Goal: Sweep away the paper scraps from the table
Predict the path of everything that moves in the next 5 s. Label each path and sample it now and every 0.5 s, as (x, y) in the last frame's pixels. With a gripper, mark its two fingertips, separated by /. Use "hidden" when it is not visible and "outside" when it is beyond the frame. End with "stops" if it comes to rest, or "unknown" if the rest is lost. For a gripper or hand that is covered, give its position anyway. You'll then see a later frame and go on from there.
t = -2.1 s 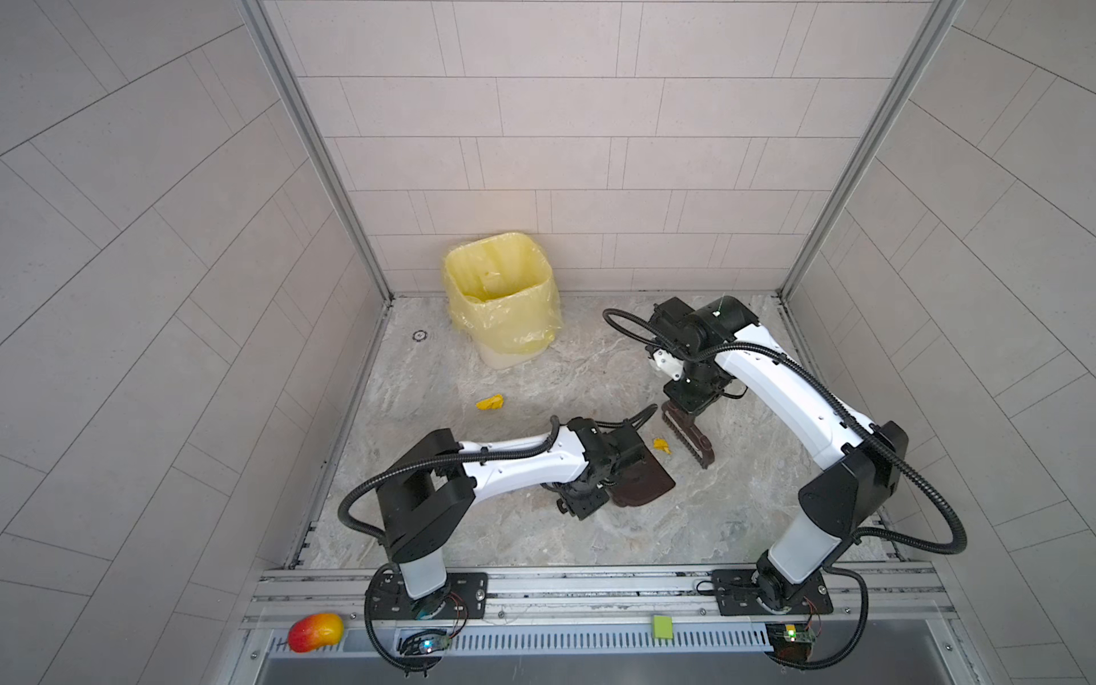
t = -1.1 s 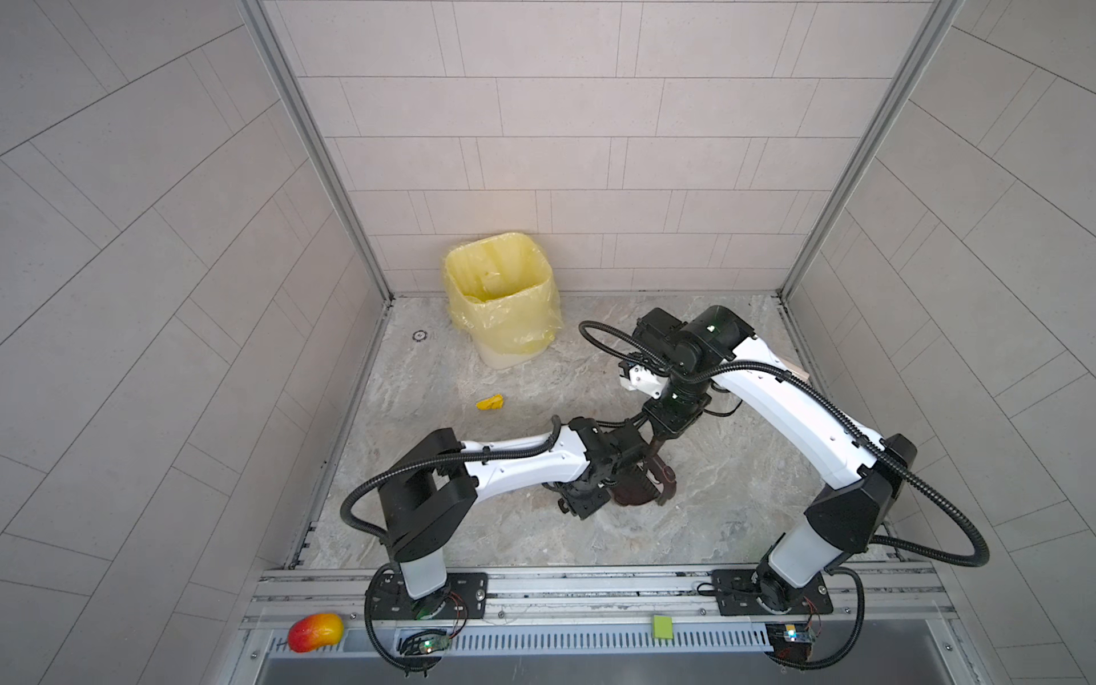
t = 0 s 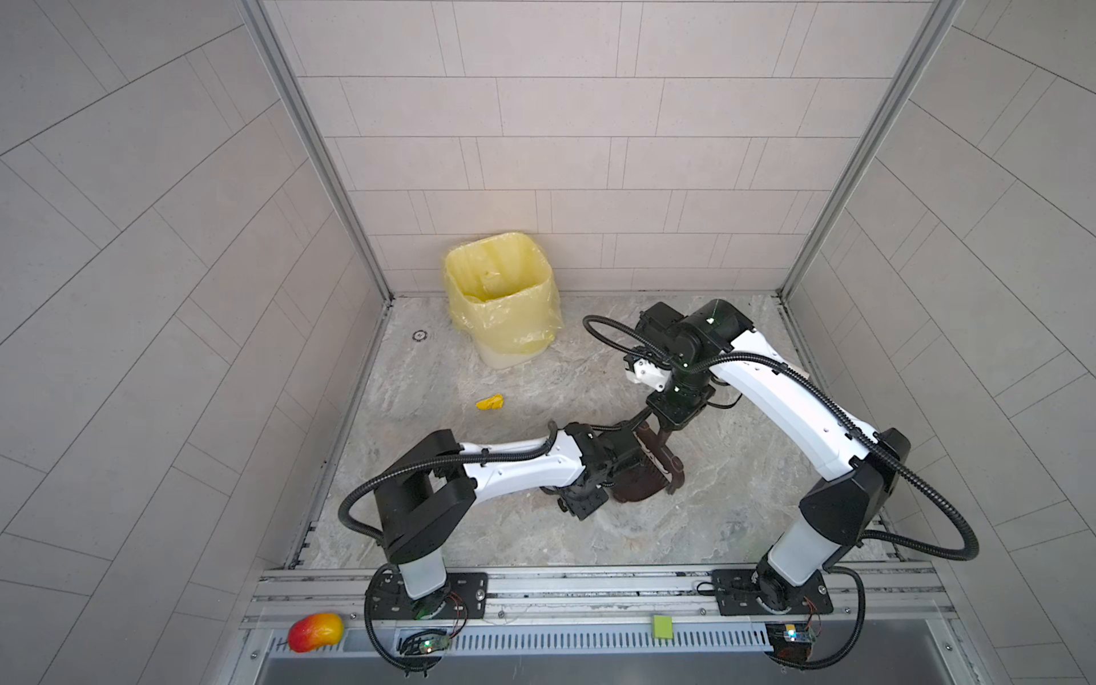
brown hand brush: (659, 454) (664, 440) (679, 428) (703, 418) (692, 417) (689, 423) (682, 433) (676, 444) stops
brown dustpan: (628, 468) (626, 462) (619, 448) (600, 417) (551, 370) (497, 331) (471, 305) (469, 285) (473, 266) (481, 246) (478, 233)
left gripper: (596, 478)/(603, 488) (593, 475)/(600, 485) (586, 463)/(594, 473) (569, 435)/(578, 443) (523, 389)/(532, 397) (473, 348)/(484, 354) (450, 319)/(462, 324) (454, 296)/(465, 301) (463, 280)/(472, 286) (478, 268)/(484, 276) (476, 260)/(481, 268)
right gripper: (661, 425)/(671, 432) (669, 415)/(678, 423) (688, 407)/(696, 416) (717, 402)/(722, 412) (708, 401)/(713, 411) (707, 406)/(712, 416) (703, 415)/(708, 426) (700, 425)/(706, 435) stops

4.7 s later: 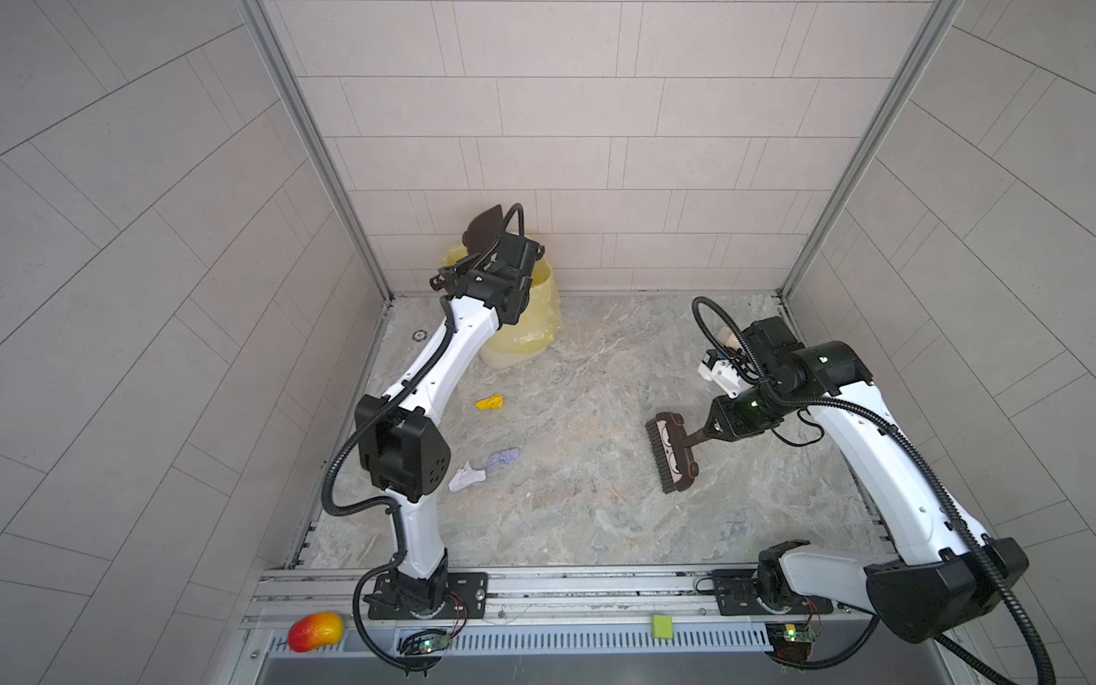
brown hand brush: (676, 449) (676, 449) (649, 445) (551, 449) (462, 452) (469, 458) (493, 459) (579, 446) (629, 430) (593, 398) (597, 407)
brown dustpan: (483, 240) (474, 228) (464, 217) (456, 251) (445, 277) (439, 286) (435, 294) (453, 306) (478, 324) (497, 333) (508, 341)
white paper scrap: (466, 478) (466, 478) (466, 478) hidden (466, 478) hidden hidden hidden hidden (635, 450) (635, 450)
purple paper scrap: (502, 457) (502, 457) (502, 457) (502, 457) (502, 457) (504, 456) (515, 445) (557, 411) (586, 404) (589, 407) hidden
left gripper: (481, 264)/(486, 272) (473, 257)/(478, 265) (464, 252)/(473, 259) (448, 293)/(458, 298) (431, 327)/(444, 331) (426, 335)/(438, 338) (423, 342)/(435, 345) (436, 349)/(448, 353) (457, 359)/(469, 364) (473, 366)/(485, 372) (484, 372)/(496, 378)
right gripper: (702, 428)/(707, 438) (702, 428)/(707, 438) (678, 426)/(682, 437) (584, 425)/(588, 436) (498, 423)/(504, 433) (501, 429)/(507, 438) (522, 432)/(529, 441) (607, 425)/(612, 435) (657, 413)/(662, 423) (621, 381)/(625, 391) (625, 390)/(630, 400)

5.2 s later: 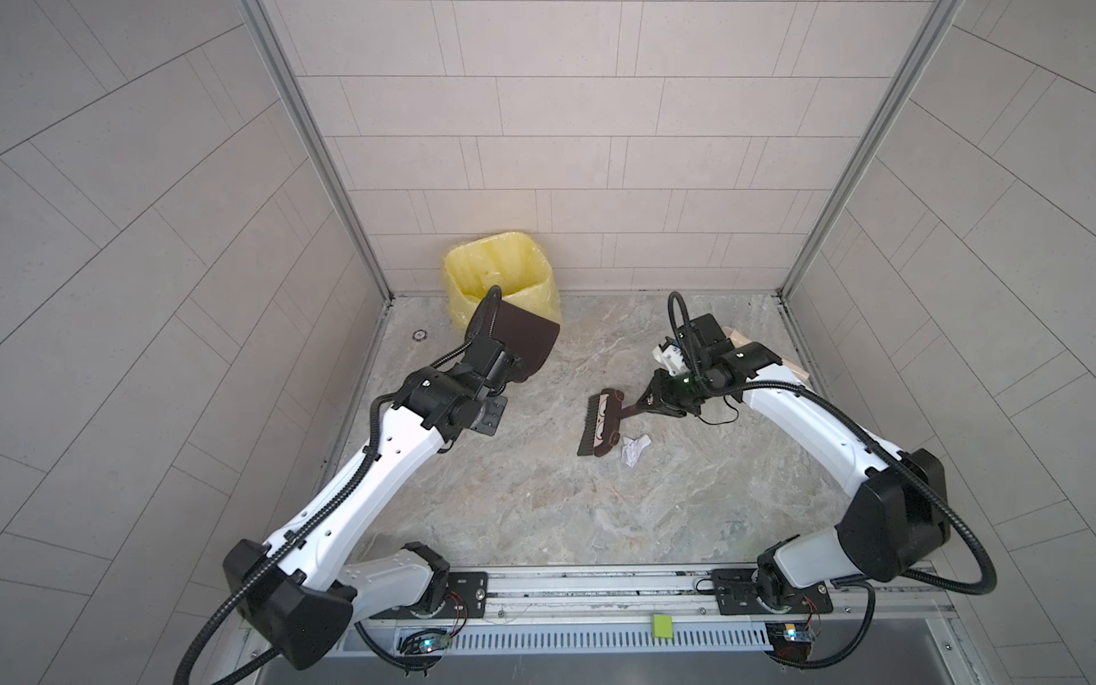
brown hand brush: (608, 420) (655, 440) (687, 420) (716, 420) (709, 425) (699, 440) (694, 453) (672, 468) (677, 434) (676, 415) (655, 441)
brown dustpan: (510, 344) (535, 364) (567, 401) (603, 456) (616, 481) stops
white paper scrap: (635, 450) hidden (664, 461) (664, 461) (664, 461) (664, 461) (663, 462) (635, 483) (619, 490) stops
left gripper: (486, 373)/(498, 380) (509, 390)/(520, 397) (539, 422)/(548, 430) (572, 469)/(579, 479) (582, 490)/(589, 500) stops
right gripper: (637, 402)/(642, 413) (683, 421)/(688, 431) (710, 405)/(714, 416) (726, 404)/(731, 414) (714, 406)/(721, 414) (700, 418)/(709, 425) (694, 429)/(703, 436) (676, 444)/(684, 451) (674, 412)/(683, 418) (669, 394)/(677, 399) (654, 418)/(663, 425)

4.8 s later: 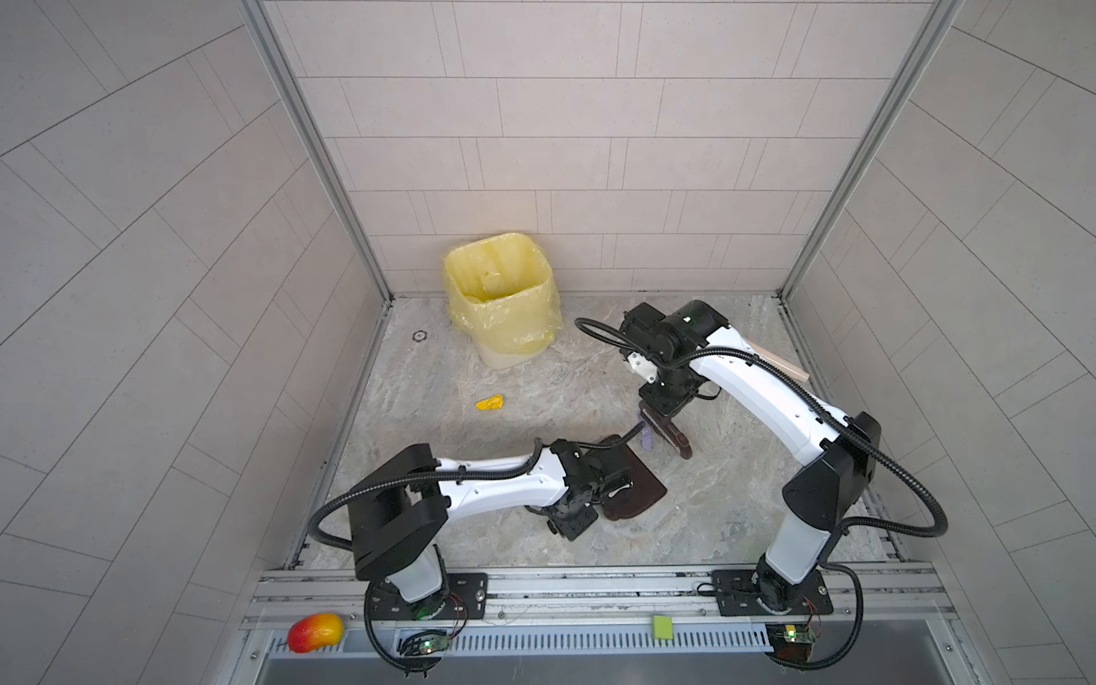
brown hand brush: (666, 426) (637, 462) (656, 432) (671, 426) (670, 424) (659, 421) (657, 421) (657, 423) (659, 428) (659, 432) (658, 440)
brown dustpan: (623, 486) (623, 485) (620, 478) (613, 446) (588, 412) (522, 363) (479, 331) (445, 298) (454, 270) (465, 260) (475, 247)
white paper scrap: (616, 490) (615, 490) hidden (616, 435) (595, 415) (539, 370) (496, 339) (462, 306) (472, 276) (481, 277) hidden
purple paper scrap: (647, 435) hidden hidden (592, 406) (569, 388) hidden hidden (451, 298) (459, 271) hidden hidden
left gripper: (587, 493)/(594, 503) (587, 493)/(594, 503) (586, 490)/(592, 500) (580, 463)/(588, 472) (556, 432)/(565, 441) (495, 389)/(505, 396) (455, 353)/(466, 358) (425, 316)/(437, 322) (437, 286)/(449, 291) (458, 275)/(467, 281) (473, 270)/(479, 278)
right gripper: (661, 404)/(670, 411) (644, 438)/(652, 445) (656, 416)/(664, 423) (682, 410)/(688, 419) (690, 408)/(694, 419) (685, 406)/(688, 416) (686, 406)/(689, 416) (687, 407)/(691, 418) (690, 413)/(694, 423) (690, 416)/(694, 426) (689, 423)/(692, 433)

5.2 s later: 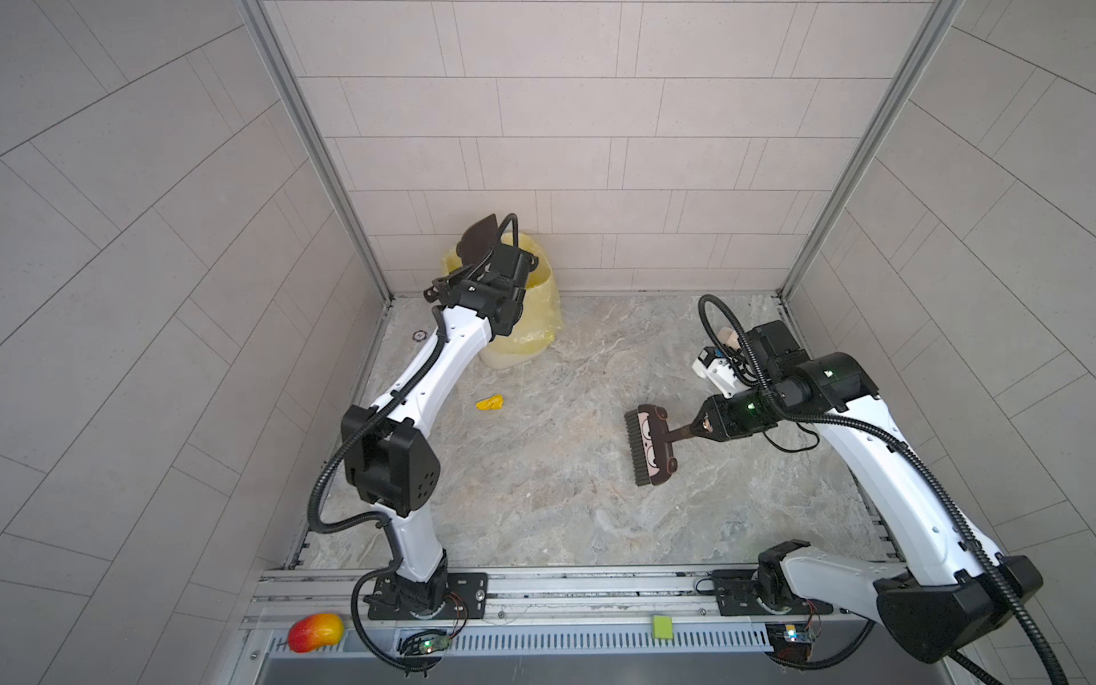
brown hand brush: (658, 442) (656, 442) (647, 438) (582, 442) (510, 421) (476, 392) (486, 406) (564, 411) (641, 424) (678, 408) (706, 413)
brown dustpan: (479, 248) (491, 245) (476, 235) (464, 267) (457, 310) (445, 320) (445, 325) (451, 333) (465, 342) (522, 367) (589, 426)
larger yellow paper scrap: (490, 402) (490, 402) (490, 402) (490, 402) (490, 402) (490, 402) hidden hidden hidden (647, 447) (647, 447)
left gripper: (476, 272)/(481, 281) (483, 272)/(488, 281) (469, 267)/(476, 276) (444, 312)/(455, 317) (438, 353)/(450, 356) (428, 363)/(440, 366) (428, 366)/(440, 370) (431, 373)/(443, 376) (441, 378)/(453, 382) (490, 396)/(501, 403) (551, 444)/(560, 452)
right gripper: (688, 425)/(692, 435) (687, 425)/(690, 435) (682, 423)/(685, 433) (622, 425)/(625, 435) (545, 404)/(548, 414) (507, 378)/(510, 389) (515, 389)/(519, 399) (595, 396)/(598, 407) (671, 410)/(674, 420) (706, 396)/(708, 407) (721, 397)/(724, 408)

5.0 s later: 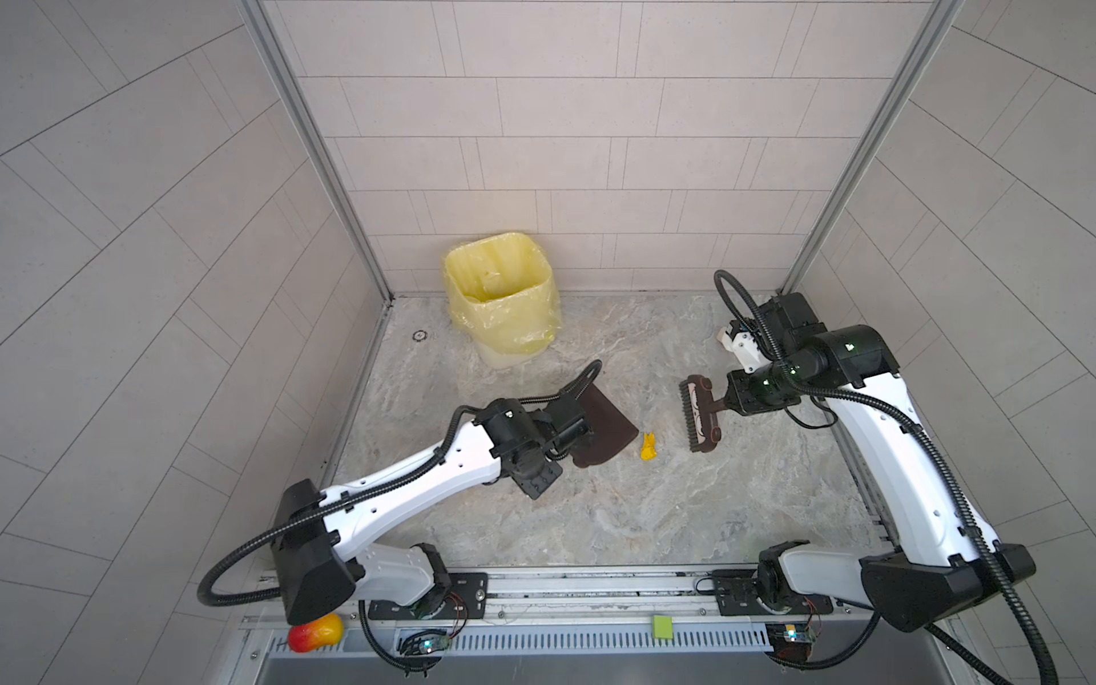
brown hand brush: (706, 413) (693, 415) (681, 419) (674, 428) (655, 446) (666, 443) (671, 441) (643, 458) (668, 444) (694, 426) (695, 430)
brown dustpan: (589, 426) (612, 467) (617, 483) (622, 486) (623, 485) (625, 485) (627, 485) (625, 483) (625, 474) (620, 451) (610, 423)
larger yellow paper scrap: (647, 447) (647, 447) (647, 447) (647, 447) (639, 461) (644, 459) (649, 457) (625, 486) hidden (617, 457) (605, 433)
left gripper: (551, 444)/(560, 452) (574, 476)/(582, 486) (581, 490)/(587, 500) (586, 490)/(593, 500) (587, 490)/(594, 500) (589, 490)/(596, 500) (591, 490)/(598, 500) (589, 491)/(596, 501) (587, 487)/(594, 497) (583, 468)/(590, 478) (574, 445)/(582, 454)
right gripper: (721, 397)/(724, 408) (702, 400)/(707, 410) (686, 402)/(693, 411) (676, 408)/(685, 415) (658, 424)/(667, 431) (663, 421)/(671, 428) (664, 419)/(673, 426) (649, 437)/(657, 444) (675, 426)/(682, 435) (705, 412)/(710, 422) (709, 416)/(714, 426)

